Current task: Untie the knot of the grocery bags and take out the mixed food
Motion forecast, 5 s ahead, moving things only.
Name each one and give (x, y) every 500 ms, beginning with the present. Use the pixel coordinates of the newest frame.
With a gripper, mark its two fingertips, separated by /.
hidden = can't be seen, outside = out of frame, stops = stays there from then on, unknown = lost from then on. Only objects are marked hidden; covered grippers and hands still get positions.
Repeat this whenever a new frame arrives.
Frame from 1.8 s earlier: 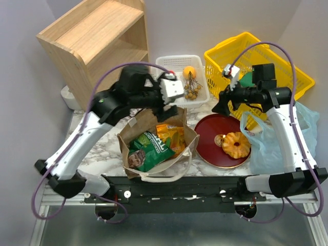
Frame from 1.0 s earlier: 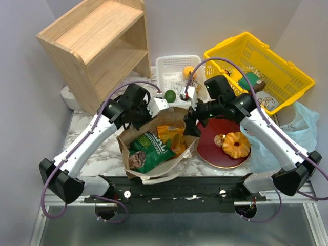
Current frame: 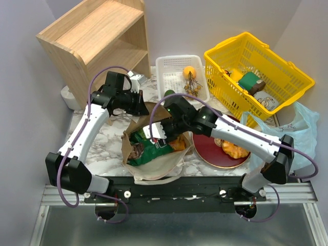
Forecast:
brown tote bag: (156, 143) (155, 144) (155, 143) (156, 142) (157, 140) (156, 136) stops
orange snack packet: (171, 137) (171, 135) (171, 133) (172, 135) (173, 129) (176, 95) (174, 80) (177, 78) (177, 76) (177, 72) (162, 24)
green snack packet: (149, 147) (149, 147) (150, 146) (150, 146) (149, 146) (152, 142) stops
robot's left gripper: (149, 113)/(149, 113) (151, 114)/(151, 114) (149, 115)/(149, 115) (148, 115)/(148, 115) (146, 114)/(147, 115) (139, 98)/(150, 112) (152, 90)/(161, 99) (168, 87)/(174, 97) (172, 88)/(177, 99) (172, 82)/(175, 87) (163, 43)/(163, 43)
robot's right gripper: (160, 139)/(156, 130) (165, 128)/(163, 117) (165, 128)/(163, 120) (175, 129)/(175, 129) (178, 118)/(178, 118) (188, 81)/(188, 81) (182, 68)/(182, 68) (182, 62)/(182, 62) (180, 57)/(180, 57) (182, 56)/(182, 56) (194, 61)/(204, 55)

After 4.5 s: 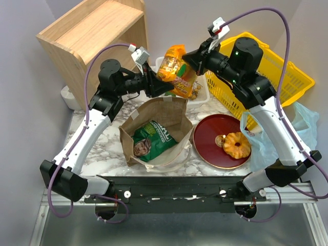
orange snack packet: (177, 72) (161, 20) hidden hidden (82, 0) (96, 12) (103, 20) (90, 22) (85, 25) (87, 26) (87, 26)
robot's left gripper: (172, 82)/(175, 86) (161, 37)/(161, 37) outside outside outside (99, 20)/(102, 26) (111, 29)/(111, 29) (99, 25)/(99, 25) (93, 17)/(101, 33) (105, 28)/(121, 44) (48, 31)/(48, 31)
robot's right gripper: (182, 56)/(182, 56) (197, 61)/(206, 55) (207, 73)/(216, 68) (208, 79)/(217, 75) (207, 83)/(217, 79) (206, 87)/(216, 83) (207, 89)/(217, 85) (209, 94)/(219, 90) (208, 96)/(218, 91) (208, 96)/(218, 91) (204, 95)/(214, 90)

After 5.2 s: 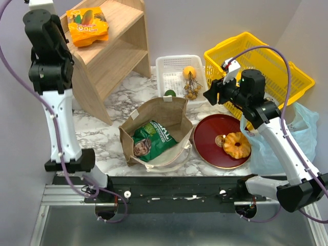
brown tote bag: (156, 135) (156, 135) (156, 135) (156, 135) (156, 135) (156, 135) (156, 136) (159, 141) (161, 144) stops
orange snack packet: (87, 26) (93, 25) (107, 15) (111, 13) (115, 11) (111, 14) stops
robot's left gripper: (45, 27)/(45, 27) (74, 32)/(74, 32) (94, 25)/(94, 25) (94, 11)/(94, 11) (99, 17)/(105, 17) (108, 39)/(128, 53) (140, 98)/(150, 106) (148, 117)/(148, 117) stops
robot's right gripper: (204, 93)/(214, 88) (205, 97)/(215, 92) (208, 103)/(219, 97) (210, 106)/(221, 100) (210, 107)/(221, 101) (204, 106)/(213, 98) (173, 138)/(174, 123) (194, 163)/(192, 149) (170, 149)/(169, 131) (157, 152)/(152, 135) (156, 146)/(156, 146)

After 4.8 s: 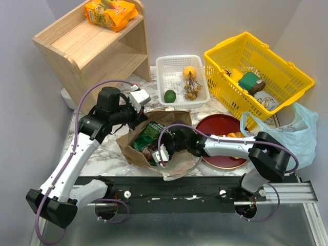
brown tote bag: (159, 144) (160, 146) (159, 144) (157, 140) (156, 135) stops
green snack packet: (152, 142) (166, 139) (173, 132) (175, 122) (176, 113) (174, 110) (173, 110) (170, 104) (165, 94) (161, 87) (161, 87)
robot's left gripper: (149, 118)/(149, 118) (142, 123)/(142, 123) (143, 124)/(143, 124) (135, 104)/(146, 120) (139, 88)/(148, 110) (153, 96)/(156, 107) (155, 104)/(155, 104) (152, 93)/(152, 93) (152, 79)/(152, 79) (150, 69)/(150, 69) (149, 69)/(149, 69)
robot's right gripper: (156, 150)/(152, 143) (174, 132)/(174, 132) (183, 119)/(183, 119) (191, 97)/(191, 97) (181, 99)/(181, 99) (177, 100)/(177, 100) (181, 97)/(182, 95) (190, 124)/(194, 106) (181, 131)/(184, 111) (185, 94)/(194, 74) (165, 96)/(168, 85)

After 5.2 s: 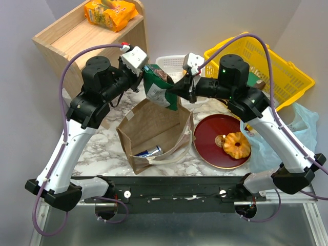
green snack packet: (160, 87) (166, 89) (164, 81) (154, 61) (134, 57) (129, 60) (123, 62) (117, 64) (120, 65) (115, 67) (112, 65)
robot's left gripper: (149, 68)/(149, 68) (143, 75)/(143, 75) (143, 70)/(143, 70) (133, 54)/(133, 54) (115, 51)/(115, 51) (114, 67)/(114, 67) (108, 48)/(108, 48) (106, 66)/(106, 66) (105, 56)/(105, 56) (105, 55)/(105, 55) (109, 69)/(109, 69)
robot's right gripper: (167, 89)/(167, 89) (184, 79)/(184, 79) (187, 62)/(187, 62) (172, 36)/(172, 36) (149, 34)/(149, 34) (135, 45)/(135, 45) (136, 38)/(136, 38) (127, 50)/(127, 50) (154, 40)/(160, 35) (122, 87)/(122, 87) (112, 70)/(112, 70)

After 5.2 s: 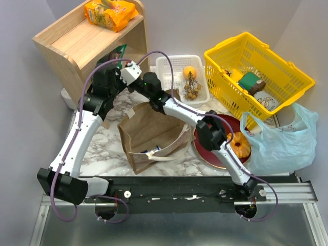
green snack packet: (111, 63) (118, 71) (113, 65) (110, 58) (117, 54) (126, 59) (126, 60) (126, 60) (123, 57) (122, 54) (122, 54)
robot's left gripper: (113, 82)/(113, 82) (122, 89)/(122, 89) (126, 79)/(126, 79) (115, 63)/(115, 63) (127, 58)/(127, 58) (127, 73)/(128, 82) (117, 77)/(117, 77) (111, 76)/(111, 76) (110, 61)/(110, 61) (108, 64)/(108, 64) (124, 65)/(137, 77)
robot's right gripper: (120, 78)/(120, 78) (153, 71)/(153, 71) (169, 73)/(169, 73) (178, 82)/(178, 82) (179, 87)/(179, 87) (179, 87)/(179, 87) (179, 91)/(179, 91) (179, 95)/(179, 95) (183, 98)/(183, 98) (184, 100)/(184, 100) (178, 107)/(188, 95)

